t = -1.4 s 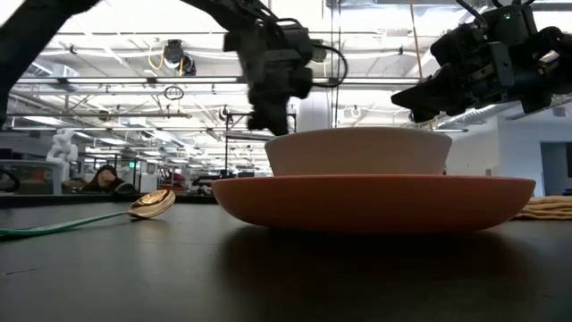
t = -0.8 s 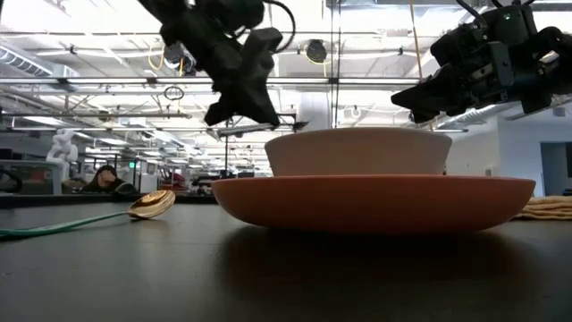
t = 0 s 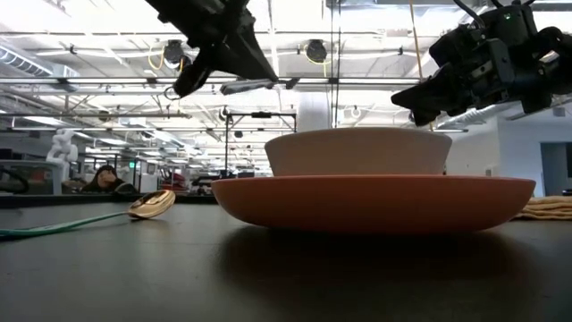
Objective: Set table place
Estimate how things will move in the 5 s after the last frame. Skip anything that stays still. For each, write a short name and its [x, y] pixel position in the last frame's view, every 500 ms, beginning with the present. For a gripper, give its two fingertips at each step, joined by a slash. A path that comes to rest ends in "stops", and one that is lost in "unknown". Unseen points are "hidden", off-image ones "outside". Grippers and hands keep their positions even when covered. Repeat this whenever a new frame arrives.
gray-handled utensil: [256, 86] [246, 89] [236, 92] [227, 97] [222, 107] [217, 117] [215, 126] [222, 131] [229, 133] [235, 159] hidden
left gripper: [272, 82]/[277, 80] [262, 88]/[267, 86] [253, 94]/[258, 92] [244, 101]/[250, 99] [241, 112]/[247, 110] [238, 123]/[244, 122] [237, 133]/[243, 131] [244, 137]/[250, 136] [252, 139]/[257, 137] [257, 162]/[263, 161] [263, 176]/[270, 175]

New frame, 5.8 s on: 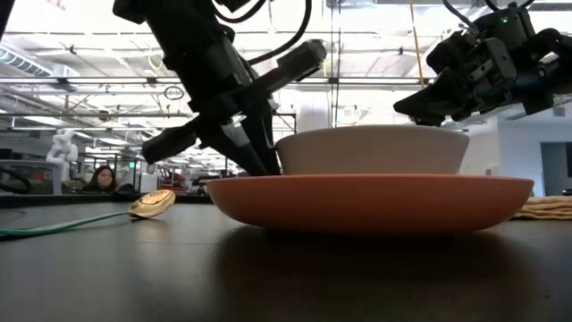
orange plate: [370, 203] [370, 203] [363, 203] [358, 203] [356, 203] [351, 204] stops
left gripper: [273, 191]/[281, 190] [275, 191]/[282, 190] [265, 193]/[275, 191] [259, 193]/[271, 191] [257, 194]/[270, 192] [253, 195]/[268, 192] [250, 195]/[267, 192] [245, 195]/[265, 192] [231, 163]/[249, 159] [212, 109]/[225, 104] [193, 55]/[202, 48]

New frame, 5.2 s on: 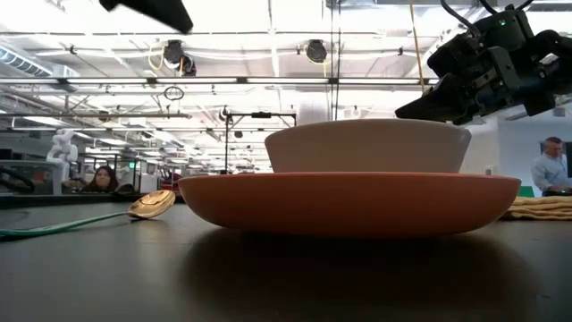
left gripper: [185, 33]/[192, 26] [139, 7]/[144, 4] [136, 59]/[139, 52] [126, 101]/[129, 93] [114, 114]/[119, 106] [107, 122]/[113, 116] [120, 113]/[127, 108] [133, 104]/[140, 101] [141, 104]/[148, 102] [141, 119]/[150, 116] [141, 133]/[152, 130]

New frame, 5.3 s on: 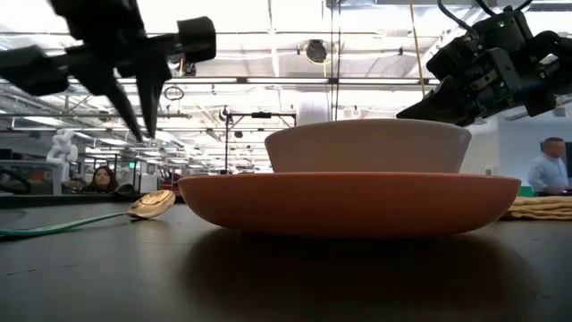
left gripper: [141, 142]/[153, 139] [138, 158]/[150, 155] [134, 173]/[147, 170] [137, 175]/[150, 173] [140, 175]/[152, 173] [140, 175]/[152, 173] [146, 173]/[158, 169] [146, 173]/[158, 169] [148, 173]/[160, 169] [153, 171]/[165, 168] [165, 155]/[176, 151]

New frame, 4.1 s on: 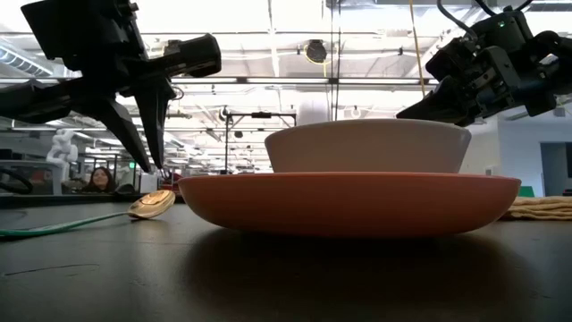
left gripper: [148, 173]/[161, 169] [154, 171]/[166, 167] [172, 139]/[182, 135] [177, 96]/[183, 91] [149, 92]/[154, 86] [150, 65]/[154, 57] [163, 35]/[166, 25] [163, 33]/[166, 22] [172, 49]/[176, 39] [181, 73]/[186, 64] [191, 99]/[196, 91]
right gripper: [397, 117]/[399, 113] [397, 117]/[399, 113] [397, 117]/[399, 113] [397, 118]/[400, 114] [400, 118]/[403, 114] [406, 114]/[409, 110] [405, 107]/[408, 103] [401, 95]/[404, 90] stops

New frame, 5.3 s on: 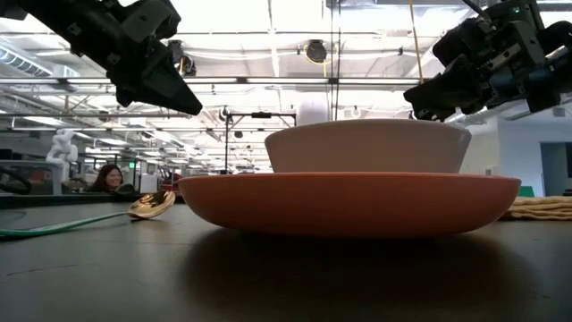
left gripper: [197, 115]/[202, 107] [197, 115]/[202, 107] [197, 115]/[202, 107] [197, 115]/[202, 107] [197, 115]/[202, 107] [199, 111]/[204, 103] [215, 87]/[221, 77] [214, 88]/[220, 78] [221, 84]/[224, 75] [200, 77]/[204, 68] [154, 117]/[158, 113]
right gripper: [404, 97]/[407, 92] [404, 98]/[407, 93] [411, 115]/[414, 109] [411, 106]/[414, 100] [409, 90]/[412, 84] [406, 75]/[409, 68] [407, 77]/[408, 72] stops

